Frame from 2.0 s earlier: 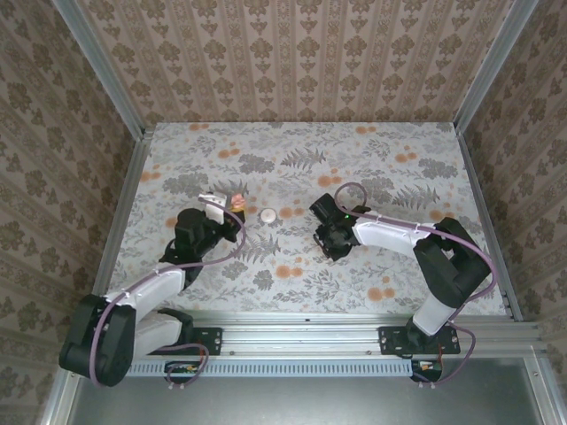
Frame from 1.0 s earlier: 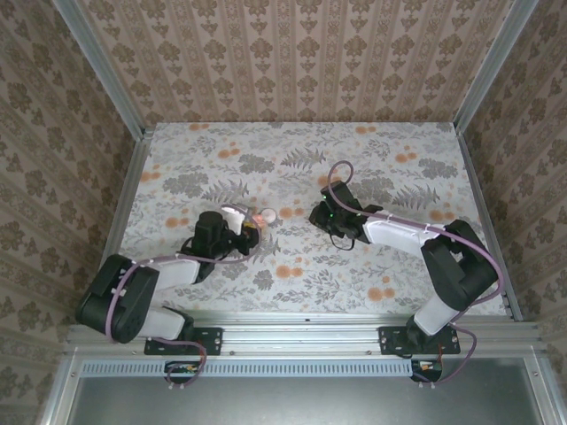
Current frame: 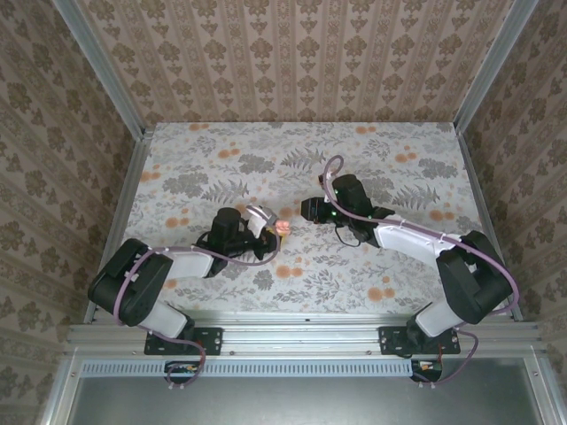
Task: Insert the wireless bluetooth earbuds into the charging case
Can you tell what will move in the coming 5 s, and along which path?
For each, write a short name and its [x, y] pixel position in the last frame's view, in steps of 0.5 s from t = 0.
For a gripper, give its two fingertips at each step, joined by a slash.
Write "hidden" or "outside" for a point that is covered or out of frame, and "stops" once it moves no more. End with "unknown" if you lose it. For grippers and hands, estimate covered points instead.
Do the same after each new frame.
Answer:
pink charging case: [282, 228] [256, 212] [240, 209] [223, 205] [214, 204] stops
robot's left gripper: [281, 233]/[284, 236] [258, 217]/[261, 219] [226, 211]/[230, 210] [218, 210]/[221, 210] [217, 209]/[220, 209] [217, 210]/[221, 209] stops
robot's right gripper: [302, 207]/[308, 206] [295, 209]/[303, 210] [277, 220]/[285, 224] [273, 216]/[282, 219] [269, 220]/[278, 222] [277, 230]/[285, 231] [276, 208]/[285, 209] [279, 218]/[288, 219] [276, 227]/[284, 228] [275, 238]/[283, 237] [275, 232]/[285, 233]

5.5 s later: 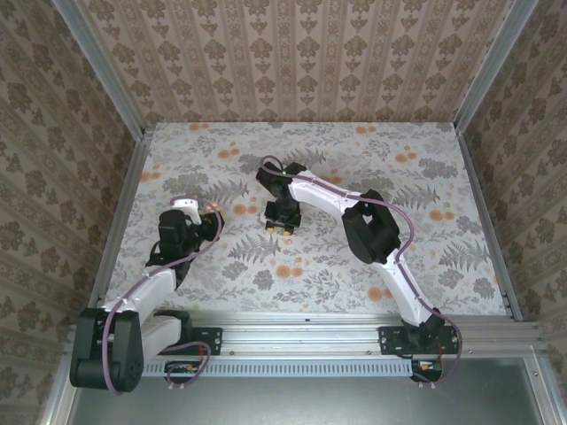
pink charging case: [213, 207] [212, 207] [212, 207] [212, 207] [212, 206] [212, 208] [213, 210] [215, 210] [215, 210] [218, 210] [251, 222]
pink earbud: [289, 236] [289, 240] [290, 245] [290, 251] [291, 257] [291, 257] [291, 257] [290, 258] [289, 258] [290, 256] hidden
robot's left gripper: [216, 214]/[220, 213] [215, 214]/[219, 213] [216, 214]/[219, 213] [215, 214]/[219, 213] [215, 212]/[219, 212] [215, 214]/[219, 214] [219, 217]/[223, 217] [219, 216]/[223, 216] [219, 214]/[223, 215] [221, 214]/[226, 215] [250, 227]/[253, 229]
robot's right gripper: [274, 231]/[283, 233] [275, 235]/[283, 236] [276, 240]/[283, 241] [276, 249]/[283, 250] [277, 252]/[285, 253] [292, 245]/[300, 248] [290, 254]/[298, 259] [290, 256]/[296, 259] [288, 257]/[293, 261] [292, 257]/[297, 260] [290, 241]/[295, 243]

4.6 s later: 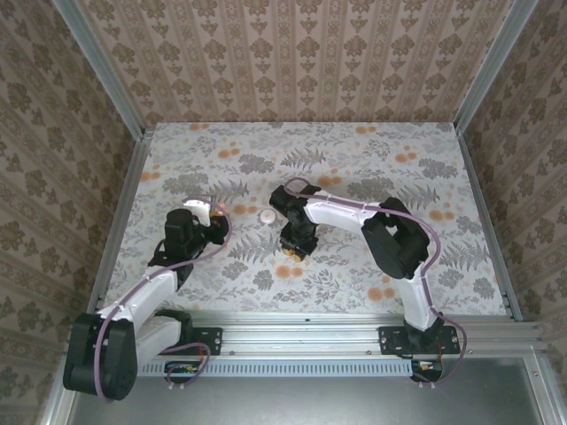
pink charging case: [219, 210] [255, 224] [265, 229] [272, 234] [276, 234] [276, 230] [277, 228] [277, 227] [275, 224] stops
robot's left gripper: [223, 215]/[227, 215] [255, 230]/[258, 232] [265, 238]/[268, 241] [272, 242]/[274, 247] [273, 241]/[275, 245] [275, 235]/[276, 239] [276, 236]/[278, 240] [276, 233]/[278, 237] [275, 230]/[277, 234] stops
robot's right gripper: [292, 255]/[297, 258] [290, 238]/[295, 240] [298, 230]/[304, 230] [294, 222]/[299, 221] [285, 229]/[290, 227] [280, 231]/[284, 229] [283, 228]/[287, 226] [285, 222]/[290, 221] [281, 222]/[286, 220] [280, 223]/[284, 221] [279, 217]/[284, 216]

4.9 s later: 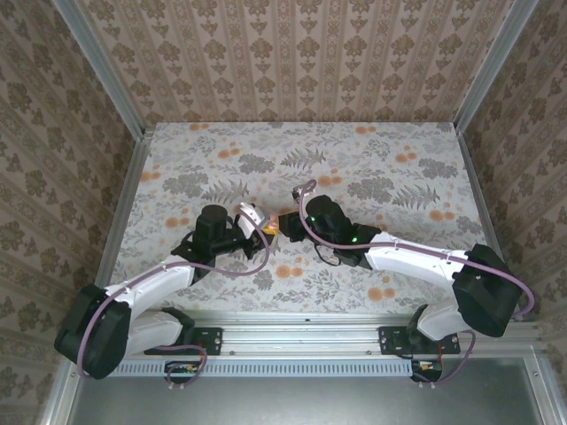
pink charging case: [274, 220] [273, 219] [274, 216] [275, 214] [276, 212] [278, 215] [280, 218] [279, 215] [280, 213] stops
robot's left gripper: [274, 227]/[277, 231] [276, 225]/[278, 229] [276, 223]/[278, 226] [277, 223]/[280, 226] [278, 218]/[281, 222] [281, 223]/[284, 227] [285, 225]/[287, 229] [285, 218]/[287, 222] stops
robot's right gripper: [280, 218]/[284, 216] [278, 213]/[283, 211] [278, 213]/[283, 211] [279, 212]/[284, 210] [279, 213]/[284, 211] [285, 211]/[290, 209] stops

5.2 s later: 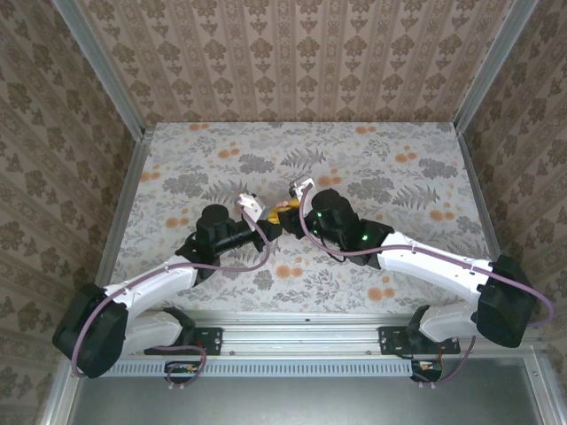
pink charging case: [281, 209] [282, 208] [283, 207] [278, 205] [266, 205] [261, 208] [263, 211] [263, 213] [264, 214] [269, 211] [277, 204]
pink earbud: [278, 212] hidden hidden [278, 208] [265, 207] [260, 210] [262, 214] [262, 216] [263, 217] [268, 214] [276, 207]
robot's left gripper: [284, 215]/[287, 219] [285, 214]/[288, 218] [285, 213]/[288, 217] [281, 208]/[284, 212] [264, 209]/[267, 212] [261, 215]/[265, 218] [262, 218]/[266, 221] [262, 218]/[266, 221] [262, 218]/[266, 221] [268, 223]/[272, 226] [281, 211]/[284, 215]
robot's right gripper: [279, 211]/[288, 206] [276, 213]/[289, 205] [282, 204]/[296, 196] [299, 198]/[312, 195] [316, 207]/[329, 208] [324, 224]/[334, 224] [328, 225]/[336, 226] [328, 227]/[336, 227] [331, 229]/[336, 230] [325, 222]/[329, 222] [305, 193]/[309, 192]

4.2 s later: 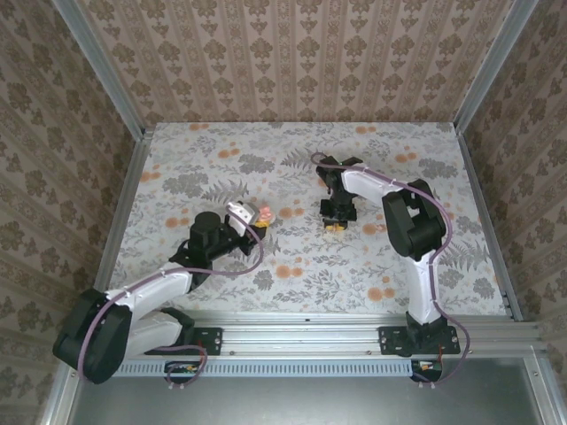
pink charging case: [265, 214] [272, 208] [280, 201] [286, 195] [284, 193] [282, 190] [281, 188] stops
pink earbud: [264, 217] [272, 211] [279, 204] [285, 199] [283, 196] [281, 194] [280, 192] [280, 192] hidden hidden hidden
robot's left gripper: [264, 219]/[267, 223] [276, 219]/[279, 222] [285, 206]/[288, 210] [286, 200]/[288, 205] [285, 197]/[288, 201] [283, 194]/[286, 198] stops
robot's right gripper: [331, 229]/[336, 229] [312, 205]/[316, 204] [299, 186]/[304, 185] [293, 189]/[298, 187] [286, 189]/[290, 188] [283, 187]/[288, 186] [283, 187]/[287, 186] [282, 189]/[287, 187] [281, 193]/[286, 190] [277, 194]/[286, 189] [273, 196]/[286, 188]

